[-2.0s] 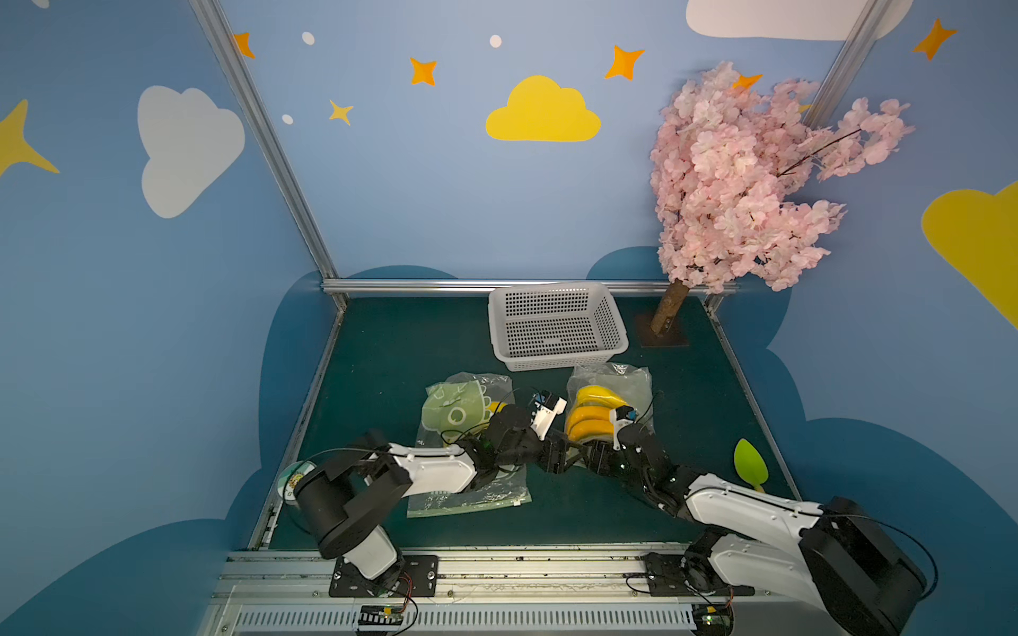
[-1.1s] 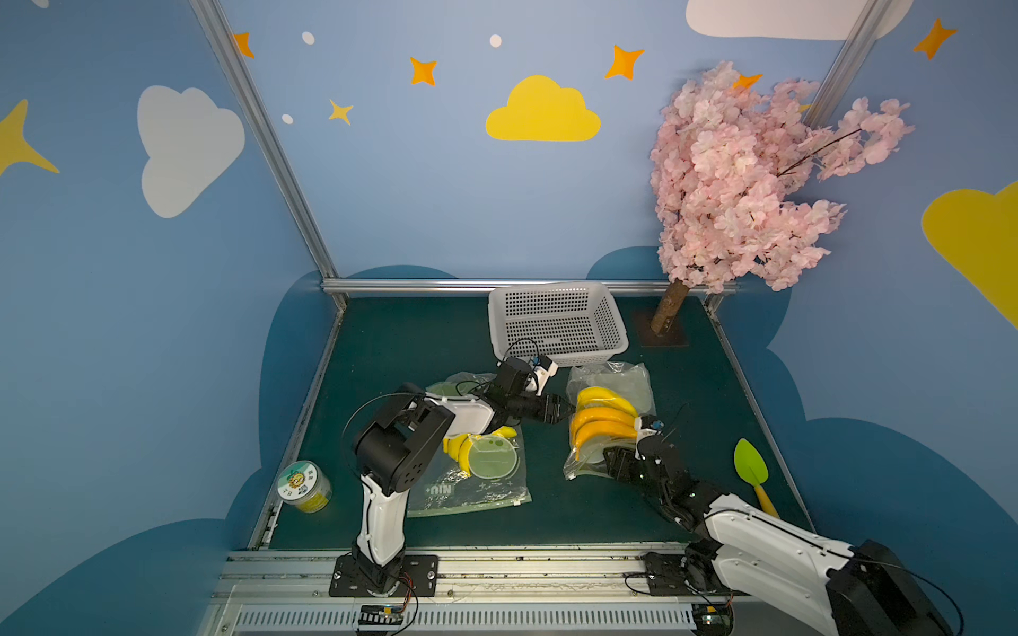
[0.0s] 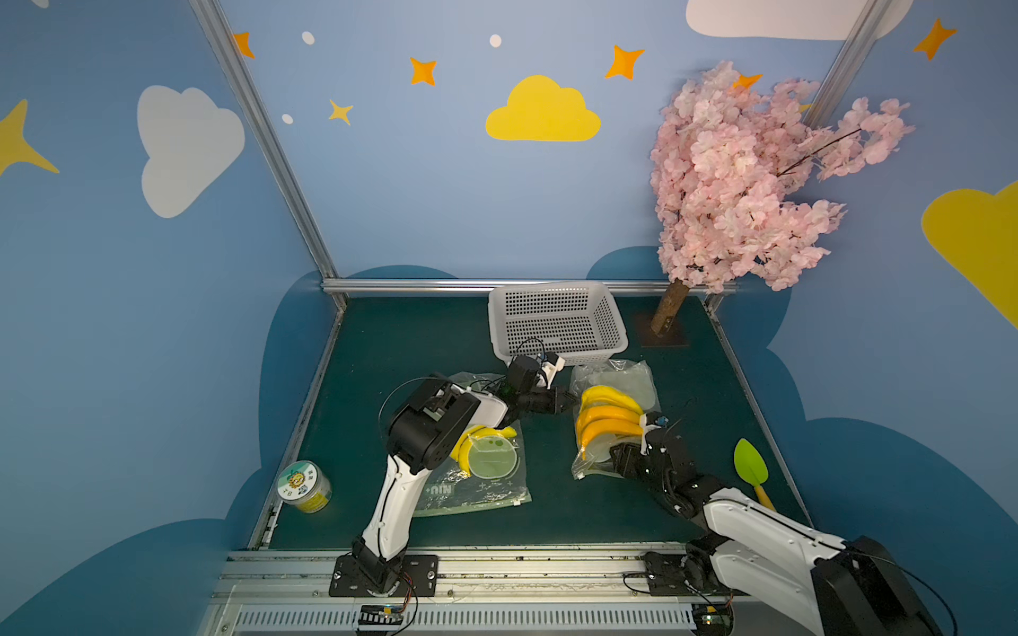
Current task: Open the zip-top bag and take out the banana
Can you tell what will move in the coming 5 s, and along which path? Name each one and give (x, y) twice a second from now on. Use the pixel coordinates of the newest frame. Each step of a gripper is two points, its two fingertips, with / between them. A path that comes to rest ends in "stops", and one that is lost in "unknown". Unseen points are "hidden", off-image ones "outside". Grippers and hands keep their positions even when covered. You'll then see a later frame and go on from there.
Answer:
clear zip-top bag: (614, 418) (612, 412) (610, 411) (612, 412) (611, 412) (611, 413) (612, 418) (612, 423) (611, 423) (601, 421) (586, 416)
orange banana: (609, 429) (611, 425) (601, 422) (601, 424) (601, 425) (604, 425) (603, 438) (604, 445) (603, 446) (597, 449) (590, 459)
orange banana: (608, 415) (609, 412) (602, 410) (604, 410) (603, 410) (606, 410) (602, 411) (601, 413) (601, 414) (596, 413) (585, 409)
large yellow banana bunch: (611, 397) (611, 396) (606, 393) (609, 394) (611, 394) (611, 393) (608, 394) (606, 396) (606, 396) (600, 393) (589, 389)
robot's left gripper: (577, 399)/(577, 399) (568, 411)/(568, 411) (571, 416)/(575, 416) (579, 422)/(581, 423) (573, 422)/(575, 422) (562, 416)/(568, 416) (568, 395)/(581, 397) (570, 385)/(584, 386) (580, 383)/(581, 383) (560, 383)/(560, 383) (551, 376)/(551, 376)
robot's right gripper: (613, 449)/(634, 453) (613, 429)/(634, 434) (587, 441)/(605, 442) (572, 441)/(590, 443) (576, 442)/(581, 443) (582, 449)/(583, 449) (586, 466)/(586, 466) (588, 470)/(589, 470) (588, 471)/(588, 470) (586, 474)/(587, 474) (582, 493)/(583, 493)

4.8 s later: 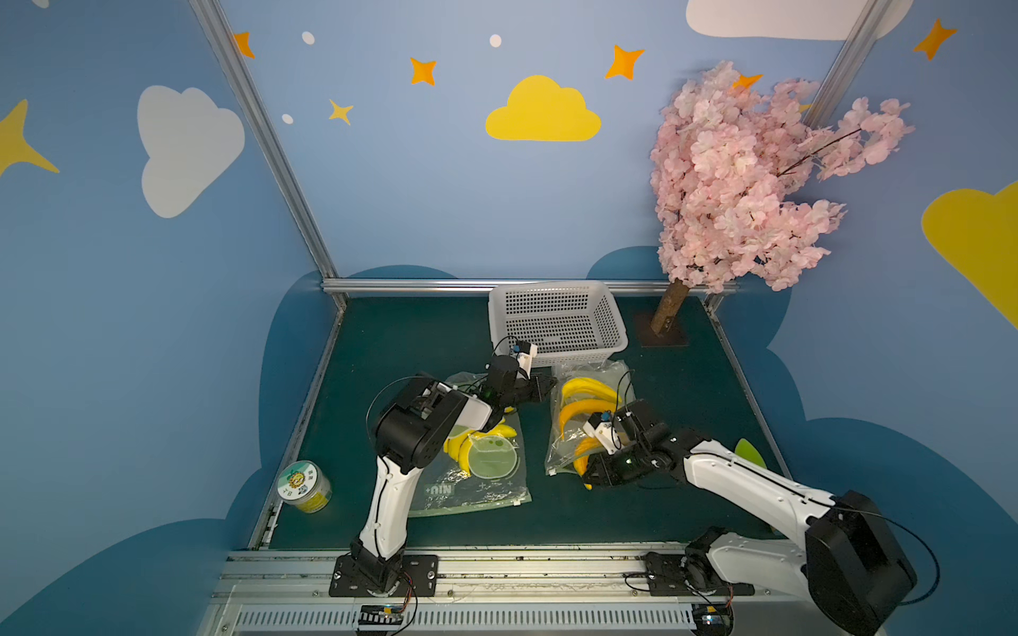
orange banana: (592, 453) (588, 466) (586, 442) (570, 375) (558, 321) stops
robot's right gripper: (584, 479)/(584, 479) (588, 506)/(588, 506) (583, 462)/(583, 462) (557, 315)/(558, 315) (546, 337)/(555, 337) (584, 386)/(598, 381) (574, 498)/(585, 490) (555, 465)/(571, 460) (549, 450)/(566, 446) (540, 441)/(557, 437) (548, 431)/(554, 430)

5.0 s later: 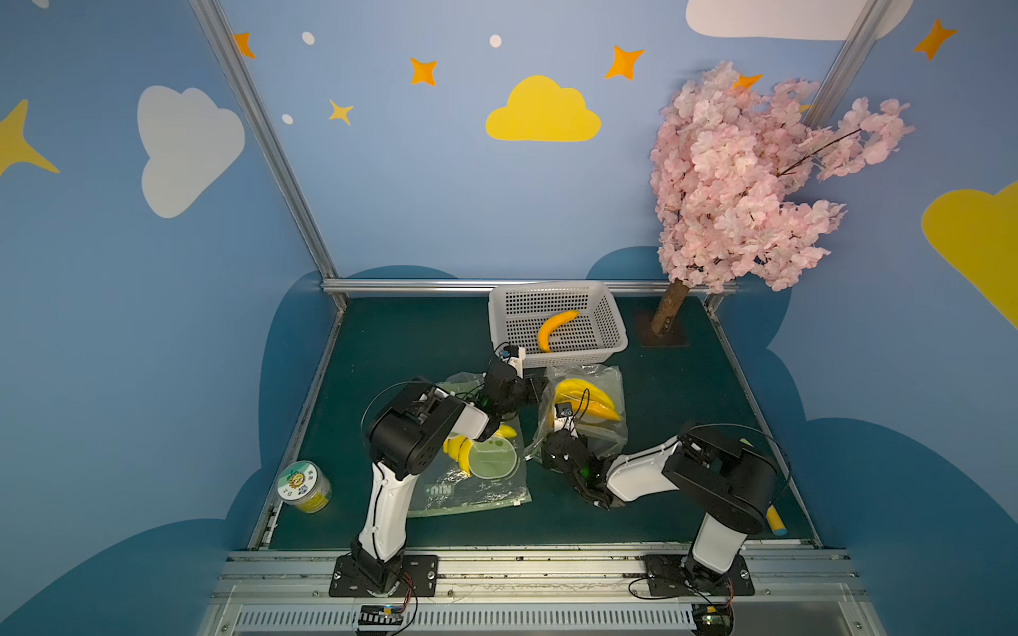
orange banana: (582, 409) (577, 409) (573, 437) (578, 457) (584, 447) (596, 353) (569, 325) (560, 335) (563, 343) stops
robot's right gripper: (548, 431)/(554, 430) (548, 440)/(549, 440) (558, 469)/(558, 469) (571, 486)/(571, 486) (588, 494)/(588, 494) (590, 386)/(590, 386) (543, 323)/(543, 323) (559, 332)/(572, 330) (591, 467)/(599, 460) (569, 488)/(581, 482) (547, 471)/(558, 466)

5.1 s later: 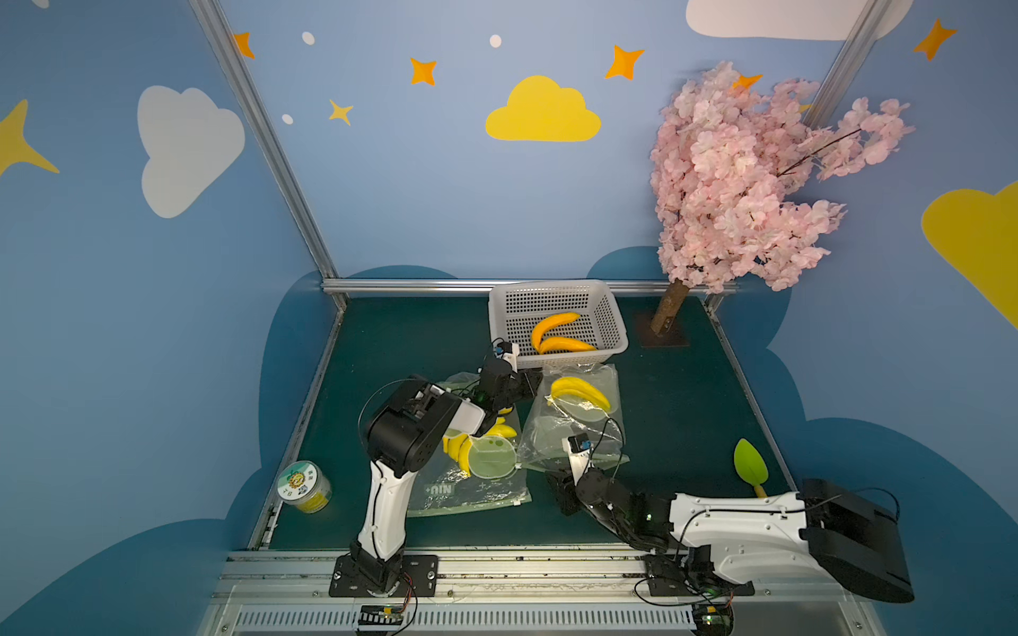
clear zip-top bag: (574, 420) (574, 420) (577, 421) (576, 424) (579, 425) (583, 425) (585, 436) (587, 452) stops
large yellow banana bunch: (581, 391) (581, 391) (581, 392) (581, 397) (581, 397) (582, 396) (587, 410) (593, 429) stops
robot's left gripper: (540, 374)/(540, 374) (540, 374)/(540, 374) (540, 377)/(540, 377) (541, 389)/(541, 389) (542, 386)/(542, 386) (543, 384)/(543, 384) (550, 410)/(550, 410) (560, 422)/(560, 422) stops
robot's right gripper: (547, 472)/(558, 467) (553, 466)/(566, 462) (552, 464)/(566, 460) (544, 450)/(561, 447) (547, 447)/(564, 443) (563, 448)/(580, 446) (565, 454)/(584, 448) (555, 453)/(575, 447) (559, 441)/(578, 436) (569, 456)/(587, 450) (569, 445)/(588, 441)

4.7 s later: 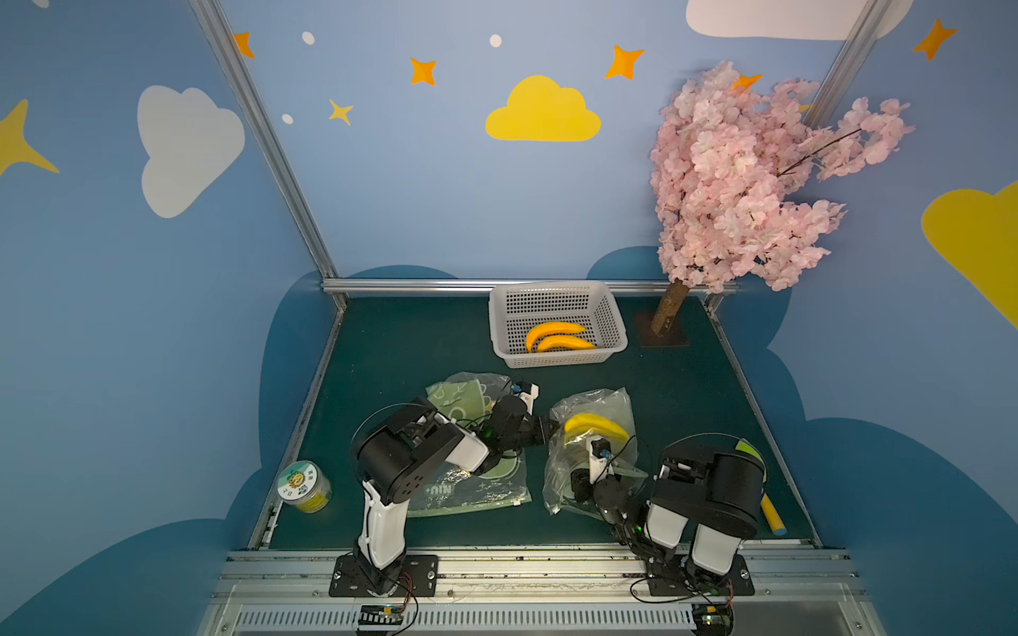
clear zip-top bag: (593, 453) (592, 448) (591, 443) (593, 439) (594, 437) (596, 426) (600, 412) (605, 415) stops
large yellow banana bunch: (596, 426) (597, 425) (598, 425) (600, 421) (591, 432) (582, 457) (582, 466) (583, 397) (584, 328) (567, 317) (581, 333)
robot's left gripper: (558, 424)/(558, 424) (560, 427)/(561, 427) (561, 427)/(561, 427) (562, 425)/(562, 425) (559, 408)/(559, 408) (559, 389)/(559, 389) (560, 376)/(560, 376) (563, 381)/(573, 379) (522, 384)/(558, 384) (438, 403)/(476, 396) (409, 430)/(444, 415)
robot's right gripper: (569, 455)/(588, 449) (568, 440)/(587, 436) (563, 438)/(577, 435) (575, 432)/(575, 431) (574, 448)/(574, 448) (579, 481)/(579, 481) (588, 502)/(588, 502) (632, 449)/(632, 449) (595, 346)/(595, 345) (554, 335)/(555, 334) (551, 329)/(567, 326)

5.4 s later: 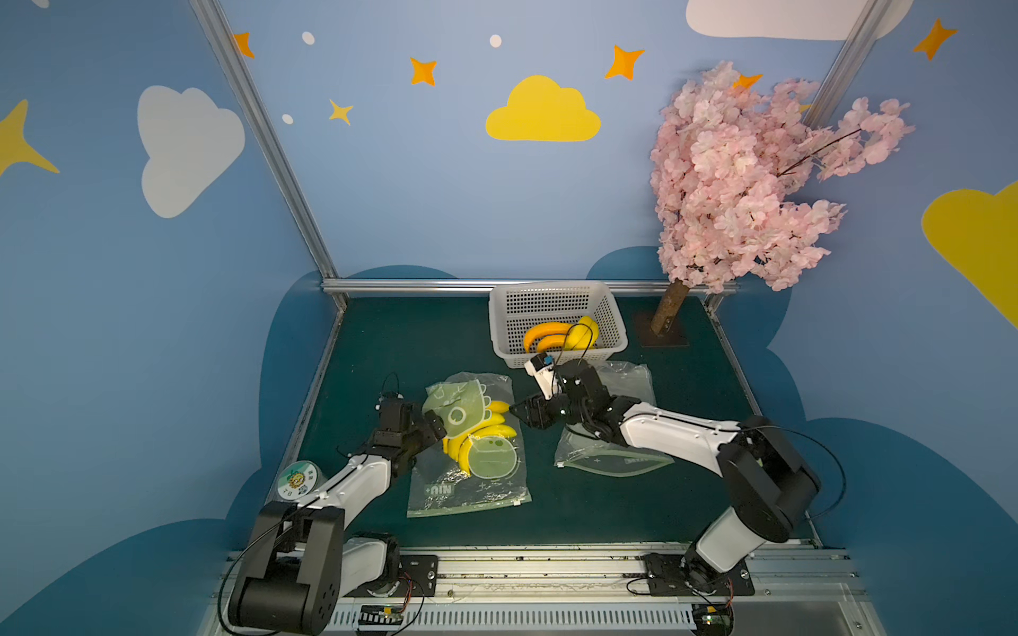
zip-top bag with green print: (469, 445) (474, 440) (489, 435) (494, 436) (495, 436) (494, 435) (491, 434) (492, 434) (496, 435) (500, 439) (503, 444)
bunch of small yellow bananas: (479, 434) (484, 429) (495, 422) (498, 421) (498, 421) (498, 422) (498, 423) (500, 425) (503, 425) (508, 428) (512, 431)
robot's left gripper: (412, 438)/(440, 421) (431, 429)/(448, 418) (446, 427)/(463, 416) (438, 430)/(462, 423) (461, 453)/(486, 453) (471, 462)/(495, 463) (470, 460)/(494, 462) (478, 454)/(504, 464) (523, 479)/(540, 509) (527, 469)/(540, 493) (531, 471)/(535, 478)
robot's right gripper: (511, 408)/(525, 401) (513, 428)/(523, 425) (526, 418)/(538, 416) (545, 435)/(559, 432) (536, 454)/(548, 452) (540, 462)/(551, 460) (538, 473)/(540, 473) (543, 470)/(543, 470) (548, 464)/(548, 464) stops

